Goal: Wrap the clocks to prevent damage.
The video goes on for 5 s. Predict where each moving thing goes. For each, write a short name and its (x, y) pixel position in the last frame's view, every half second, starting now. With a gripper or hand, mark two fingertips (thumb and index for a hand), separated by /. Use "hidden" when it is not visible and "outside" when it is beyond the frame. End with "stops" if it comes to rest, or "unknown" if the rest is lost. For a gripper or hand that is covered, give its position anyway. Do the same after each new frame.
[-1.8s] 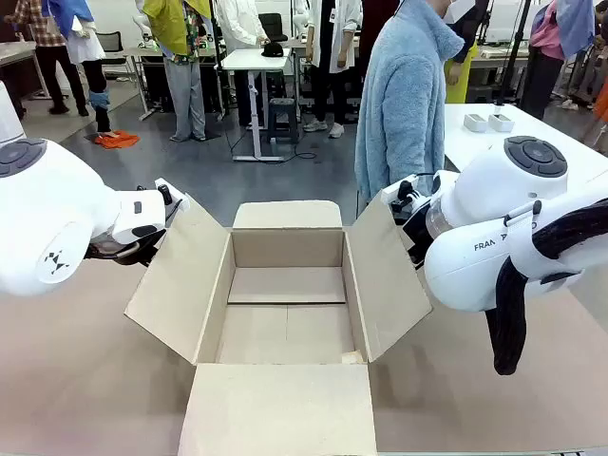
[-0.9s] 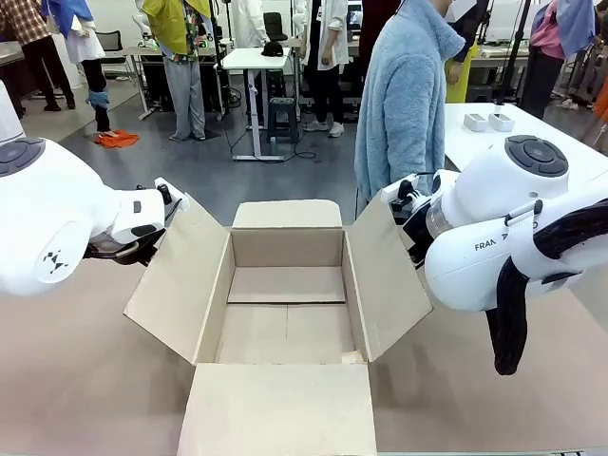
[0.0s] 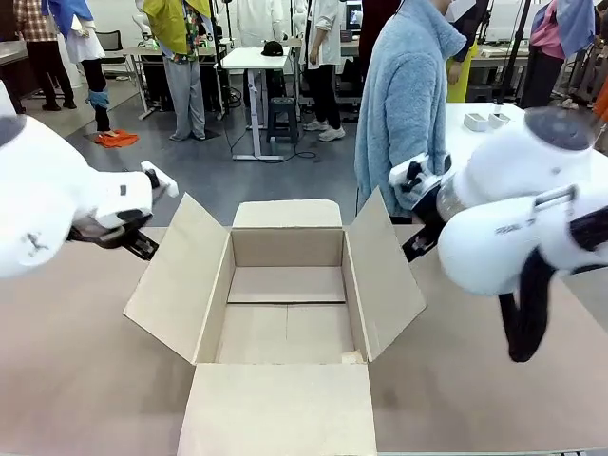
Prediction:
small white clock: (501, 123) hidden (501, 123) (501, 123) hidden hidden hidden hidden hidden hidden (544, 155)
hand on the left: outside (435, 235)/(428, 245) (435, 235)/(428, 245) (450, 189)/(442, 200) outside outside outside outside (549, 110)/(556, 109) outside (560, 145)/(569, 148)
robot's left gripper: (167, 265)/(135, 245) (75, 185)/(39, 161) (49, 170)/(11, 145) (53, 173)/(15, 148) (53, 173)/(15, 148) (64, 168)/(31, 145) (74, 151)/(68, 138) (65, 155)/(61, 144) (25, 176)/(28, 160) (11, 167)/(38, 147) (23, 142)/(50, 134)
robot's right gripper: (435, 235)/(402, 258) (512, 139)/(465, 161) (511, 131)/(460, 155) (514, 128)/(464, 152) (514, 128)/(463, 152) (506, 121)/(458, 143) (491, 143)/(471, 142) (507, 155)/(489, 152) (513, 154)/(523, 143) (513, 151)/(542, 139) (516, 139)/(537, 129)

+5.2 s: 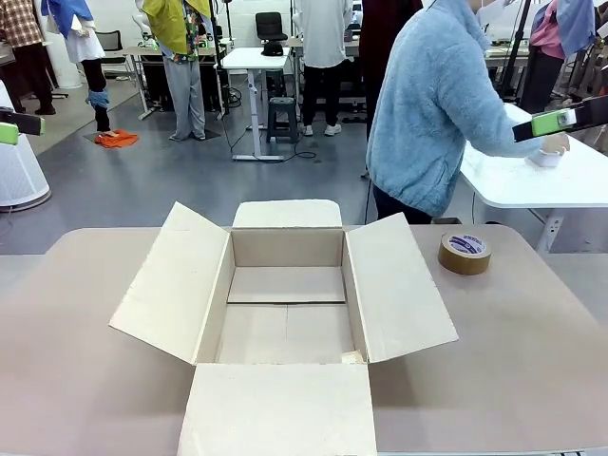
small white clock: hidden hidden (504, 127) (520, 146) (523, 153) (522, 153) (522, 153) (522, 153) (522, 153) (522, 153) hidden
small white clock: (544, 155) (544, 154) (543, 154) (544, 154) (545, 154) (545, 154) (545, 154) (545, 154) (545, 154) (540, 154) (532, 154)
hand on the left: (560, 145)/(569, 148) (526, 141)/(533, 144) (499, 137)/(502, 142) (494, 139)/(497, 145) (495, 140)/(499, 146) (500, 146)/(502, 152) (499, 157)/(502, 164) (498, 169)/(502, 176) (500, 172)/(509, 178) outside outside
hand on the right: outside outside (495, 131)/(515, 120) (508, 150)/(531, 138) (507, 150)/(528, 139) (492, 127)/(504, 120) outside outside (454, 136)/(463, 131) outside outside
robot's left gripper: (19, 137)/(44, 129) (20, 143)/(45, 134) (21, 144)/(46, 136) (56, 142)/(66, 126) (60, 142)/(66, 133) (66, 145)/(71, 137) (65, 144)/(65, 143) (47, 143)/(47, 143) (72, 145)/(72, 144) (157, 189)/(157, 189) (161, 228)/(161, 228)
robot's right gripper: (515, 137)/(532, 128) (515, 140)/(533, 131) (514, 140)/(531, 131) (480, 137)/(484, 129) (481, 140)/(482, 138) (482, 145)/(482, 145) (490, 147)/(490, 147) (511, 146)/(511, 146) (474, 140)/(474, 139) (379, 203)/(378, 203) (398, 243)/(397, 243)

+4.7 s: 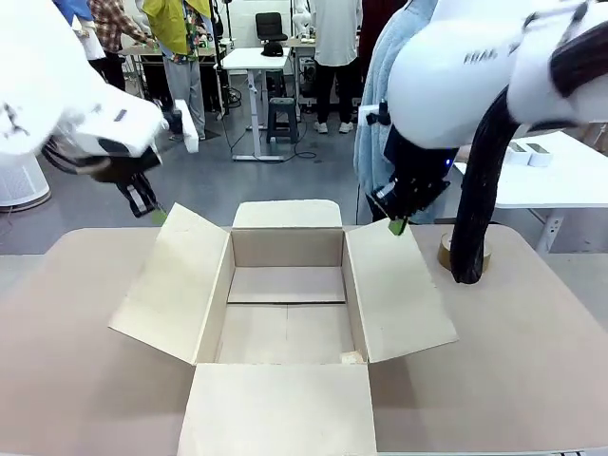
hand on the left: outside outside outside (560, 170)/(561, 177) (565, 171)/(568, 177) (572, 172)/(578, 177) outside (598, 174)/(604, 180) outside outside outside
robot's left gripper: (161, 216)/(161, 216) (162, 224)/(162, 224) (167, 235)/(167, 235) (176, 252)/(176, 252) (173, 260)/(173, 260) (178, 272)/(178, 272) (181, 277)/(180, 277) stops
robot's right gripper: (395, 231)/(395, 231) (397, 238)/(396, 238) (396, 245)/(396, 245) (398, 255)/(398, 255) (405, 274)/(404, 274) (405, 285)/(404, 285) (397, 289)/(397, 289) stops

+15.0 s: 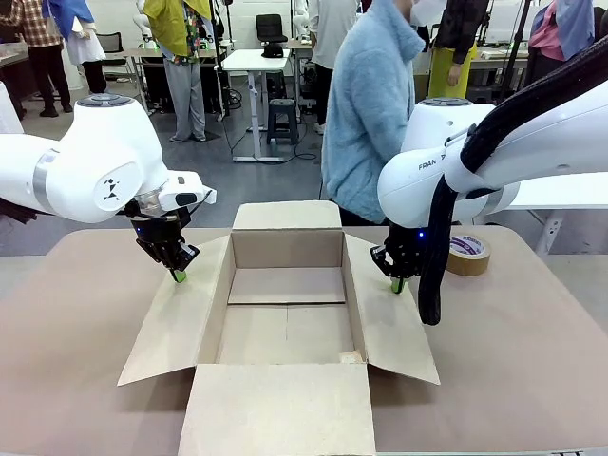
small white clock: hidden hidden (315, 179) (306, 163) (284, 182) (268, 259) (267, 304) stops
small white clock: hidden hidden (340, 179) (333, 163) (317, 182) (304, 259) (301, 304) stops
clear bubble wrap: hidden hidden (327, 175) (319, 157) (300, 175) (286, 249) (284, 294) stops
hand on the left: outside outside (307, 156)/(298, 172) (297, 142)/(289, 155) (275, 155)/(264, 171) (263, 226)/(247, 244) (265, 270)/(246, 288) (251, 254)/(239, 270) (231, 229)/(228, 239) outside outside
hand on the right: outside outside (343, 152)/(355, 169) (346, 142)/(353, 155) (332, 156)/(342, 171) (316, 220)/(329, 240) (310, 261)/(325, 283) (331, 249)/(343, 266) (360, 227)/(366, 238) stops

